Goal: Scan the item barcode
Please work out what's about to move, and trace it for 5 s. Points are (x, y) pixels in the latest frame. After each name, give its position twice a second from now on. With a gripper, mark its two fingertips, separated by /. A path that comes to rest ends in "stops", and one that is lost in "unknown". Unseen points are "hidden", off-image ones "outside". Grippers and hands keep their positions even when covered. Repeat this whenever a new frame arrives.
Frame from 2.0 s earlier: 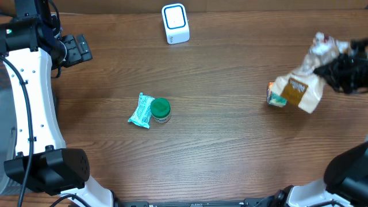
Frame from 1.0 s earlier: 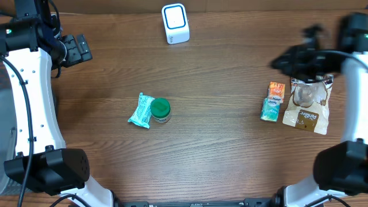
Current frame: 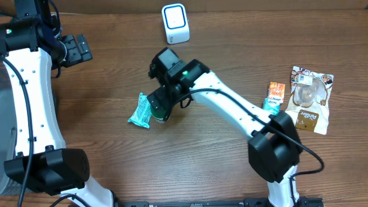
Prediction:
jar with green lid: (160, 110) (161, 110) (162, 110) (171, 101) (179, 93) (183, 92) (188, 101) (195, 110) stops
robot's right gripper: (154, 108)/(175, 93) (149, 113)/(167, 95) (155, 116)/(169, 102) (158, 117)/(170, 105) (172, 100)/(179, 92) (190, 93)/(193, 78) (186, 110)/(192, 95) (191, 117)/(198, 102) (185, 113)/(204, 96) (182, 105)/(206, 96) (185, 113)/(204, 104)

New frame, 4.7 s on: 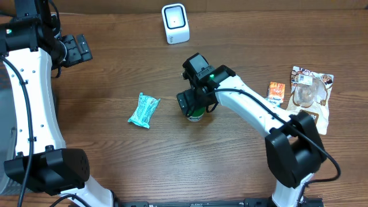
jar with green lid: (195, 110) (191, 111) (186, 112) (186, 91) (196, 74) (195, 73) (191, 75) hidden hidden (178, 8) (178, 8)
robot's right gripper: (183, 108)/(206, 99) (186, 112)/(202, 104) (186, 114)/(199, 107) (185, 86)/(192, 84) (201, 69)/(201, 67) (189, 86)/(200, 82) (189, 40)/(206, 33) (186, 13)/(200, 1) (176, 10)/outside (176, 16)/(182, 2) (175, 21)/(184, 8)

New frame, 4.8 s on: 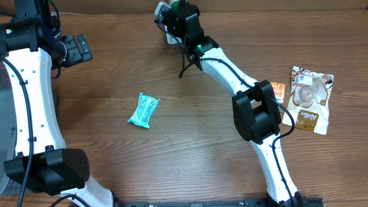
jar with green lid: (178, 8) hidden hidden (248, 86) (254, 97) (253, 97) (253, 99) (252, 104) stops
robot's right gripper: (175, 18)/(182, 4) (181, 10)/outside (230, 59)/(248, 55) (243, 86)/(259, 85) (247, 94)/(263, 94) (248, 94)/(263, 94) (248, 93)/(263, 96) (243, 96)/(269, 102) (229, 51)/(255, 58) (161, 80)/(173, 80) (127, 110)/(127, 110)

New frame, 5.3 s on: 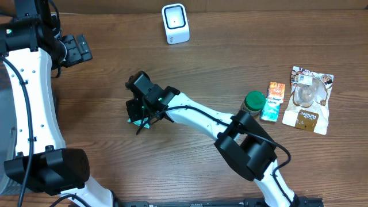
teal wipes packet: (144, 110) (157, 107) (170, 103) (181, 101) (183, 101) (187, 102) (186, 101) (181, 103) (177, 104) (180, 88) (187, 65)
robot's right gripper: (132, 113)/(132, 113) (165, 116)/(165, 116) (176, 92)/(179, 91) (163, 84)/(171, 85) (162, 104)/(173, 103) (174, 88)/(191, 86) (198, 88)/(214, 88) (192, 96)/(204, 96) (183, 105)/(187, 105) (185, 101)/(186, 102) (198, 54)/(198, 54)

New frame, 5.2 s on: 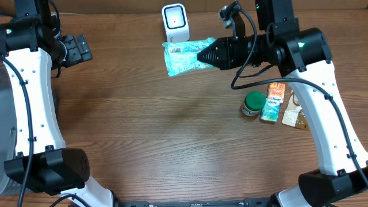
beige and brown snack pouch: (309, 100) (309, 100) (309, 100) (309, 100) (309, 100) (309, 100) (309, 100) (309, 100) (317, 101) (322, 102) (323, 102)
teal wipes packet: (189, 56) (182, 39) (181, 7) (181, 9) (181, 10) (209, 31) (237, 52) (266, 72) (281, 93) (289, 103) (289, 103)
robot's right gripper: (201, 59)/(201, 59) (193, 37)/(194, 37) (183, 8)/(183, 7) (188, 12)/(189, 12) (188, 10)/(189, 9) (189, 9)/(189, 8) (235, 34)/(235, 33) (277, 75)/(278, 75) (294, 89)/(307, 96) (281, 73)/(304, 82) (272, 87)/(303, 88)

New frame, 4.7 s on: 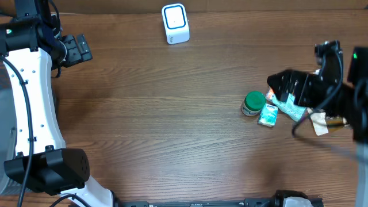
robot's left gripper: (55, 68)/(87, 56) (55, 68)/(87, 56) (55, 68)/(87, 56) (55, 68)/(87, 56) (55, 68)/(87, 56) (55, 68)/(87, 56) (55, 68)/(87, 56) (63, 68)/(99, 58) (70, 126)/(107, 118) (82, 95)/(119, 97) (101, 117)/(132, 120)
robot's right gripper: (270, 82)/(299, 84) (272, 88)/(303, 88) (270, 88)/(303, 81) (257, 105)/(290, 93) (249, 120)/(278, 110) (241, 127)/(268, 114) stops

